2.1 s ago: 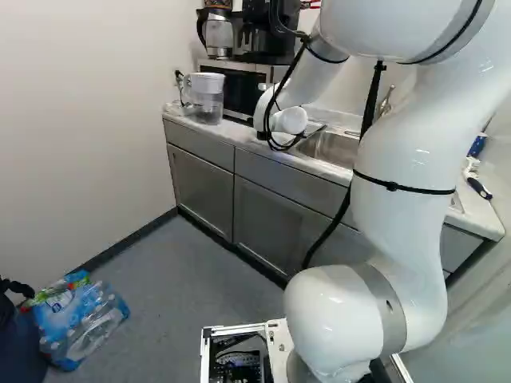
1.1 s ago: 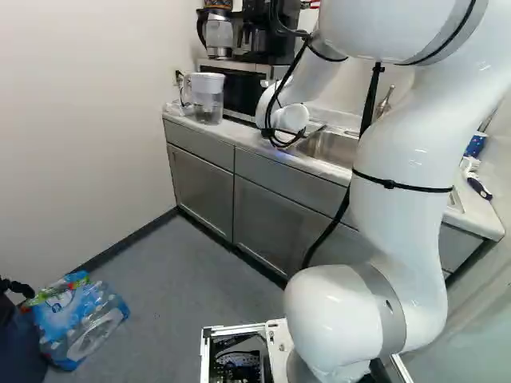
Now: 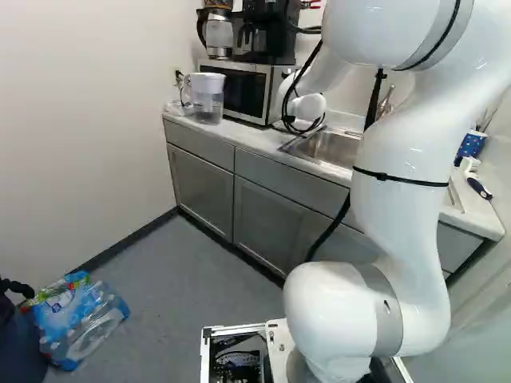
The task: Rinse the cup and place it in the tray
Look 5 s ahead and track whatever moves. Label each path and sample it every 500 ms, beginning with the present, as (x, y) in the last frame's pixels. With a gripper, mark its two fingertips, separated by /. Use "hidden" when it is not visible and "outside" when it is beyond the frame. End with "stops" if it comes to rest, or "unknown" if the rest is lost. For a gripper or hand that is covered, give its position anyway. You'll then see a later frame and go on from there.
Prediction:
black cup: (291, 105) (302, 106) (312, 107) (323, 109) (334, 112) (344, 119) (351, 130) (359, 141) (368, 148) (373, 151) (375, 150)
robot gripper: (283, 100)/(299, 104) (294, 100)/(310, 104) (304, 102)/(321, 106) (315, 103)/(332, 107) (326, 106)/(343, 110) (336, 114)/(353, 118) (344, 125)/(361, 129) (351, 136)/(368, 140) (360, 143)/(377, 147) (365, 145)/(383, 149) (367, 144)/(385, 148)

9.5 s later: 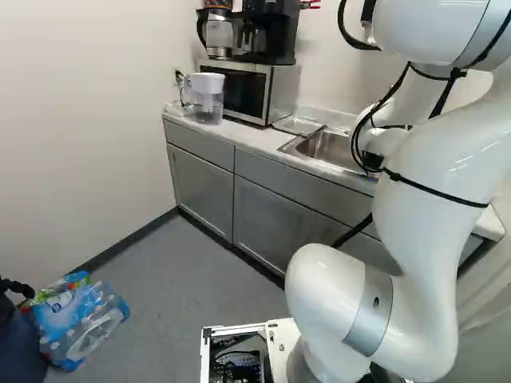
black cup: (376, 149) (375, 149) (370, 147) (359, 143) (352, 137) (349, 127) (346, 117) (344, 110) (345, 106) stops
robot gripper: (368, 144)/(386, 148) (367, 144)/(385, 148) (362, 142)/(380, 146) (351, 137)/(369, 141) (344, 131)/(361, 135) (341, 121)/(358, 125) (338, 112)/(355, 116) (336, 105)/(354, 109) (337, 101)/(354, 105) (337, 98)/(354, 103) (338, 96)/(353, 104)

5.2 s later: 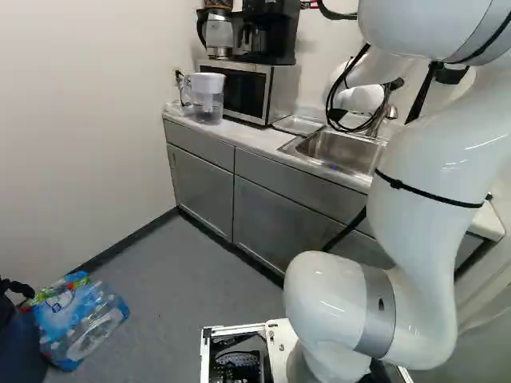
robot gripper: (338, 96)/(353, 105) (339, 93)/(351, 105) (341, 91)/(349, 106) (344, 89)/(346, 106) (347, 88)/(343, 105) (349, 88)/(342, 104) (350, 88)/(341, 103) (351, 89)/(340, 102) (351, 89)/(340, 101) (350, 88)/(341, 102) (347, 88)/(343, 104)

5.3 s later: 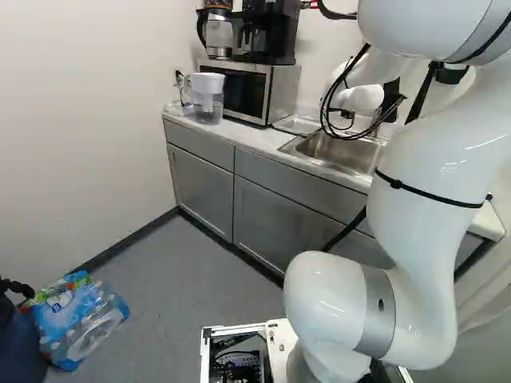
black cup: hidden (343, 100) (343, 102) (343, 104) (344, 104) (344, 104) (341, 104) (329, 102) (319, 102) (310, 107) (306, 112)
robot gripper: (345, 89)/(346, 105) (342, 91)/(349, 106) (339, 93)/(351, 105) (338, 96)/(353, 105) (337, 97)/(353, 104) (337, 98)/(354, 103) (333, 98)/(350, 102) (321, 96)/(339, 100) (311, 97)/(328, 101) (303, 102)/(319, 106) (299, 106)/(314, 110)

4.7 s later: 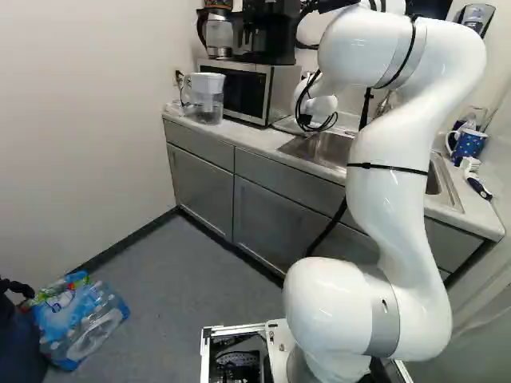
robot gripper: (299, 104)/(315, 108) (298, 108)/(314, 112) (296, 109)/(315, 113) (295, 104)/(320, 110) (296, 97)/(322, 103) (301, 90)/(327, 96) (308, 83)/(334, 89) (315, 77)/(342, 83) (324, 71)/(350, 78) (333, 66)/(358, 74) (342, 60)/(366, 71)

